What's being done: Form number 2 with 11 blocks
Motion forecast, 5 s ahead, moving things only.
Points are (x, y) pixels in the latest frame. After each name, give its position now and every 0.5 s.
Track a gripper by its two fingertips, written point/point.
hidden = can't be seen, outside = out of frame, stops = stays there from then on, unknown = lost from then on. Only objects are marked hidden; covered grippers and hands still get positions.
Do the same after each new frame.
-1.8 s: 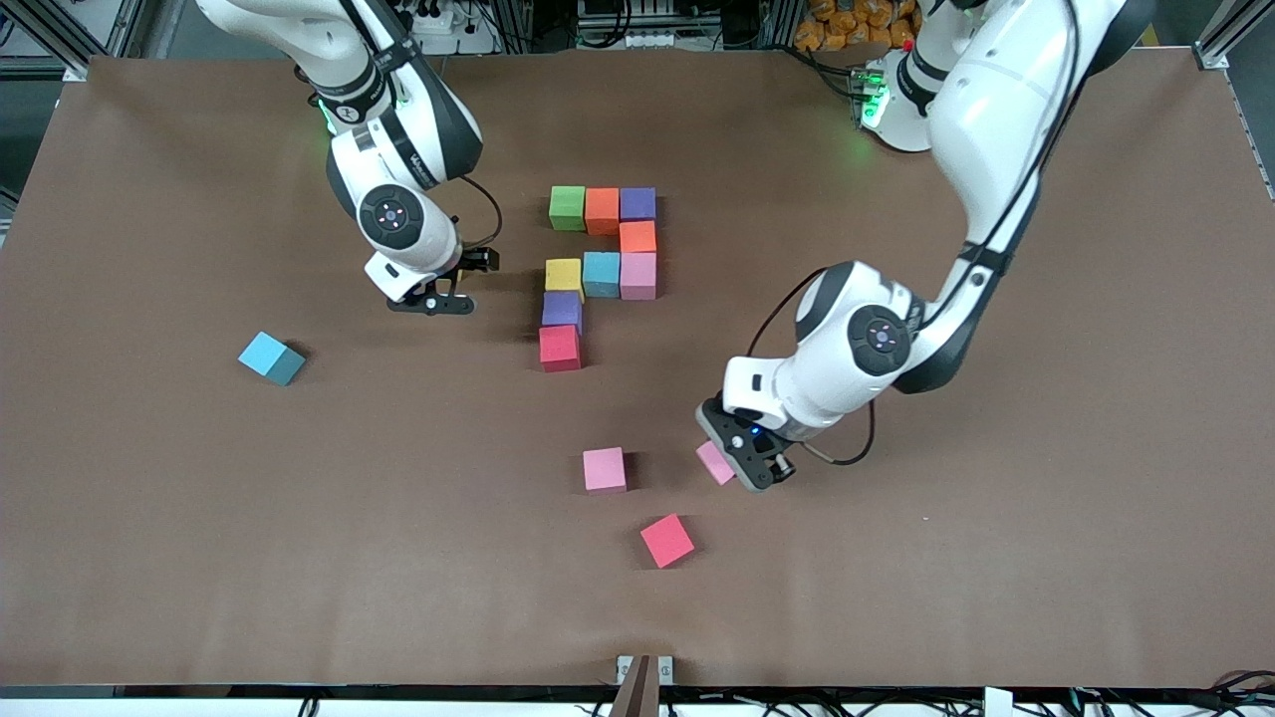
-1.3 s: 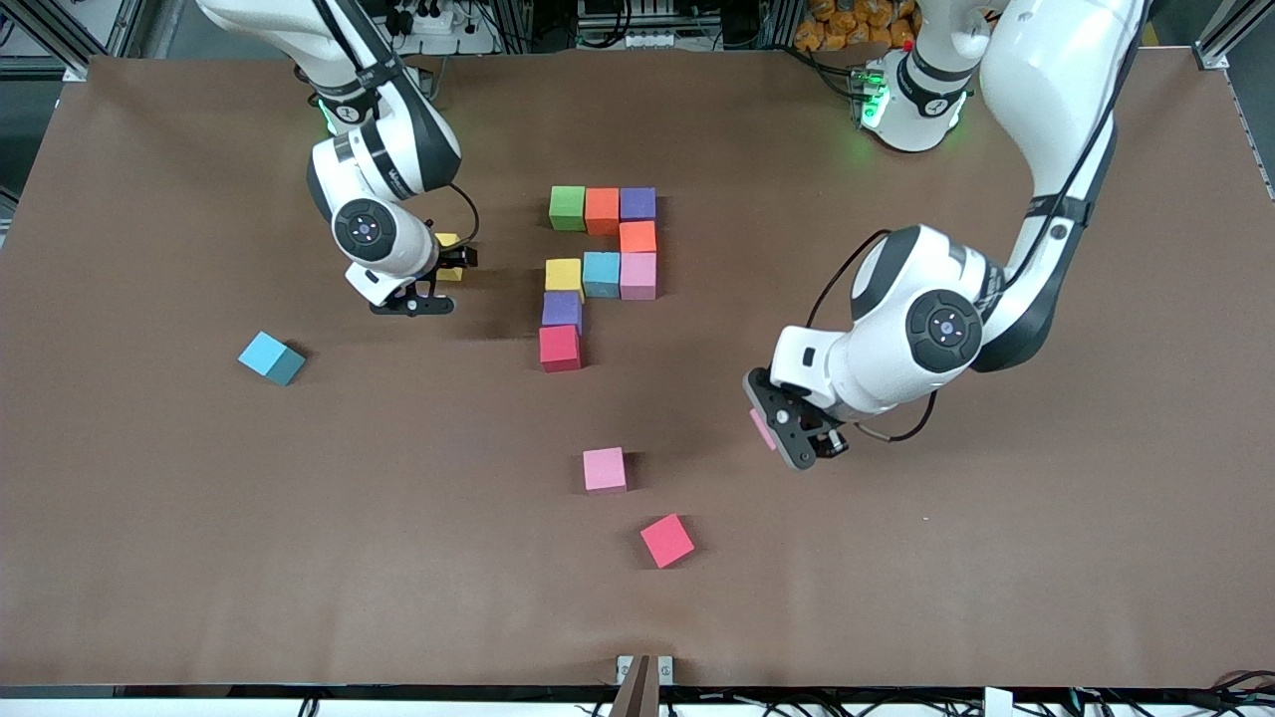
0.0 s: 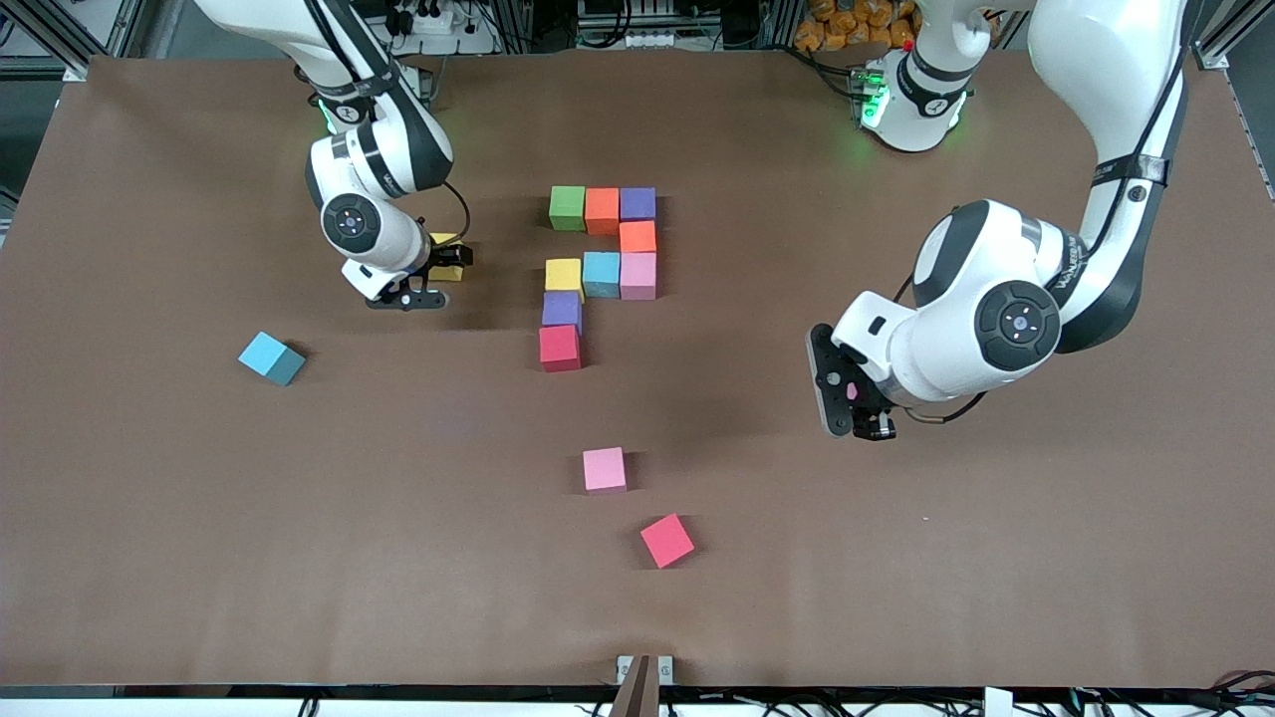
pink block: hidden hidden hidden (660, 402) (614, 375) (596, 360) (599, 357) (600, 351) (607, 344) stops
yellow block: (446, 257) (450, 267) (454, 277) (458, 287) hidden hidden hidden hidden hidden hidden hidden
robot's left gripper: (835, 374)/(844, 414) (799, 372)/(803, 408) (733, 388)/(736, 424) (662, 385)/(662, 419) (617, 355)/(613, 387) (600, 348)/(596, 378) (601, 341)/(598, 370) (598, 338)/(597, 367) (609, 329)/(609, 358) stops
robot's right gripper: (411, 262)/(460, 261) (415, 263)/(458, 261) (424, 272)/(452, 268) (441, 293)/(463, 284) (433, 305)/(454, 290) (404, 313)/(424, 295) (393, 319)/(413, 300) stops

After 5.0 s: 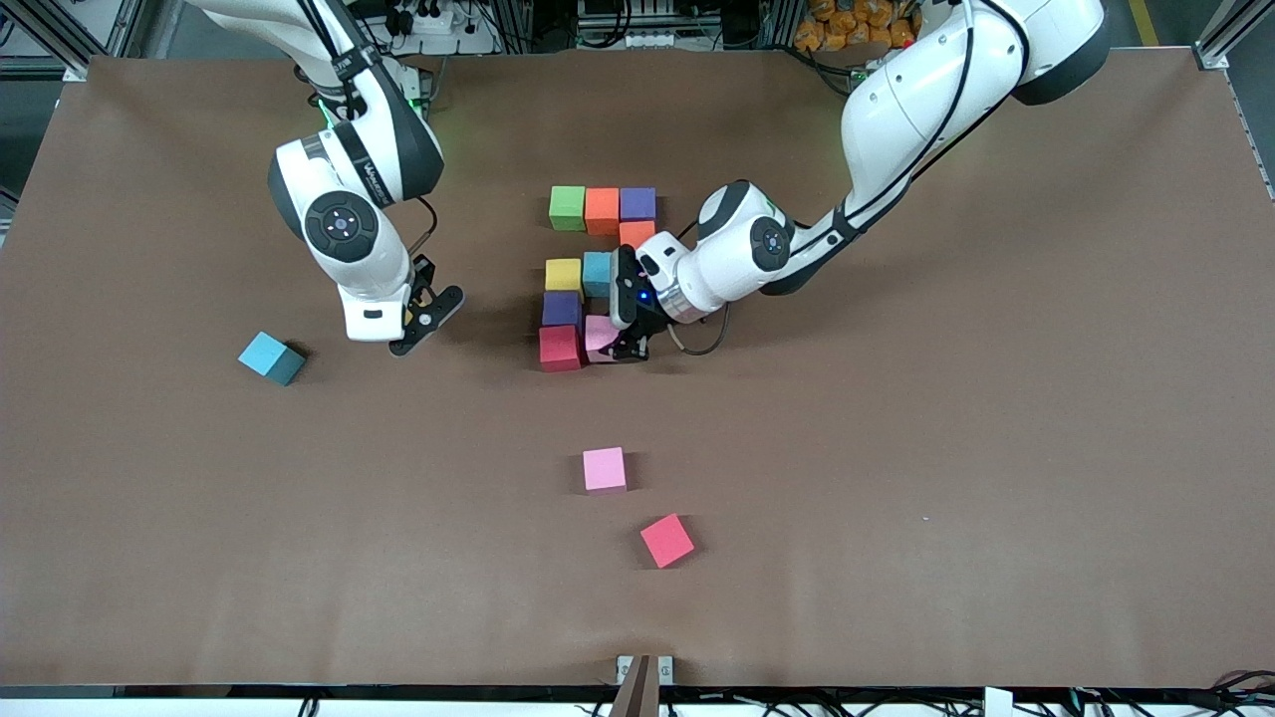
robot's left gripper: (601, 324)/(601, 352) (597, 324)/(597, 353) (592, 326)/(592, 355) (592, 326)/(592, 354) (592, 326)/(592, 354) (592, 326)/(592, 354) (597, 316)/(594, 363) (597, 317)/(594, 364) (596, 308)/(595, 357) (642, 283)/(637, 338) (804, 287)/(801, 349)
robot's right gripper: (395, 318)/(414, 300) (395, 318)/(415, 300) (395, 318)/(415, 299) (395, 318)/(415, 299) (395, 318)/(415, 299) (395, 318)/(415, 299) (396, 318)/(415, 299) (395, 319)/(415, 300) (396, 323)/(416, 305) (401, 329)/(422, 310) (451, 346)/(469, 325)

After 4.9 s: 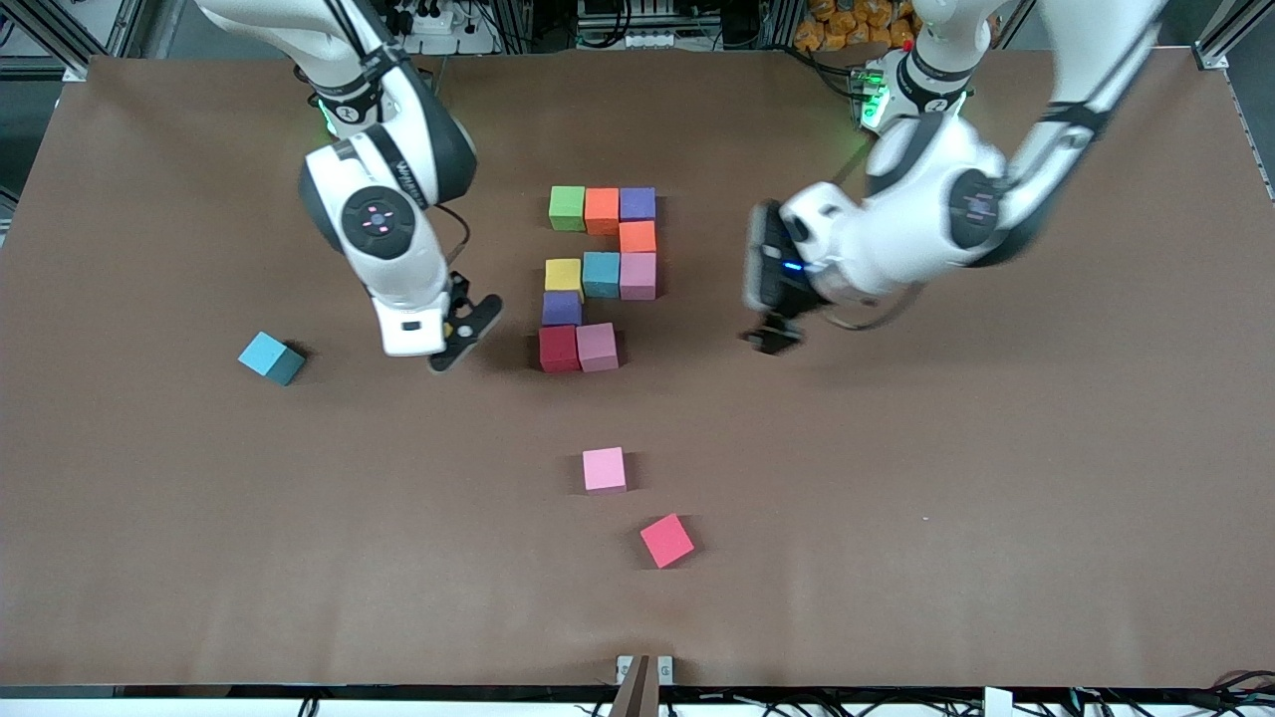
yellow block: hidden hidden (634, 301) (650, 292) (651, 300) (638, 321) (632, 338) (633, 342) stops
robot's left gripper: (746, 276)/(741, 336) (919, 297)/(922, 365) (980, 292)/(1015, 359) (981, 289)/(1046, 337) (998, 290)/(1069, 335) (1031, 294)/(1106, 336) (1031, 287)/(1108, 329) (1031, 279)/(1108, 321) (1031, 280)/(1108, 320) (1019, 281)/(1100, 312) (1026, 278)/(1112, 309)
robot's right gripper: (428, 343)/(448, 323) (534, 337)/(548, 314) (627, 314)/(633, 290) (672, 293)/(671, 268) (671, 305)/(667, 281) (654, 329)/(650, 305) (650, 345)/(647, 321) (651, 348)/(649, 325) (647, 354)/(645, 331) (647, 356)/(645, 333) (651, 368)/(647, 323)

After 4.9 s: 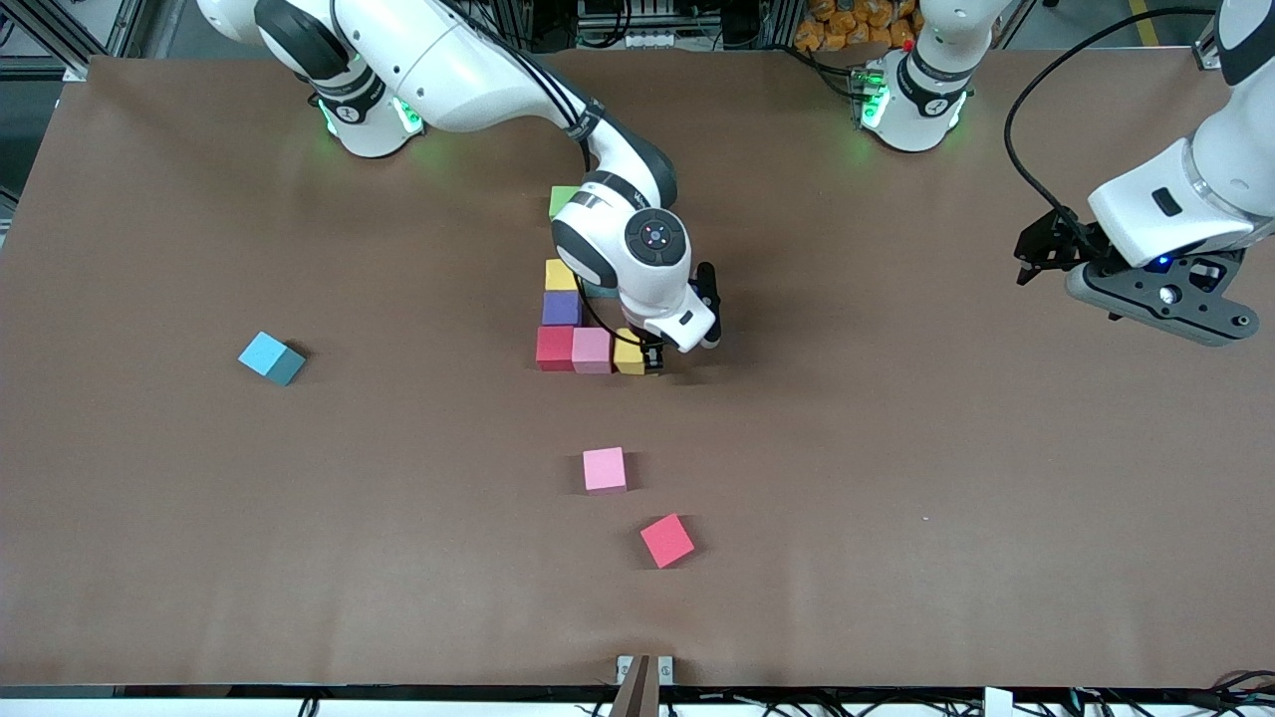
robot's left gripper: (1023, 280)/(1107, 310) (1019, 272)/(1106, 304) (1016, 269)/(1103, 300) (1002, 267)/(1090, 289) (1010, 269)/(1098, 284) (1002, 263)/(1091, 279) (1002, 263)/(1091, 279) (1002, 263)/(1091, 279) (1004, 268)/(1092, 272) stops
robot's right gripper: (650, 363)/(648, 329) (653, 372)/(650, 322) (652, 371)/(654, 321) (658, 367)/(665, 318) (559, 400)/(590, 350) (356, 423)/(418, 389) (258, 384)/(335, 372) (192, 326)/(270, 316) (142, 280)/(225, 271) stops

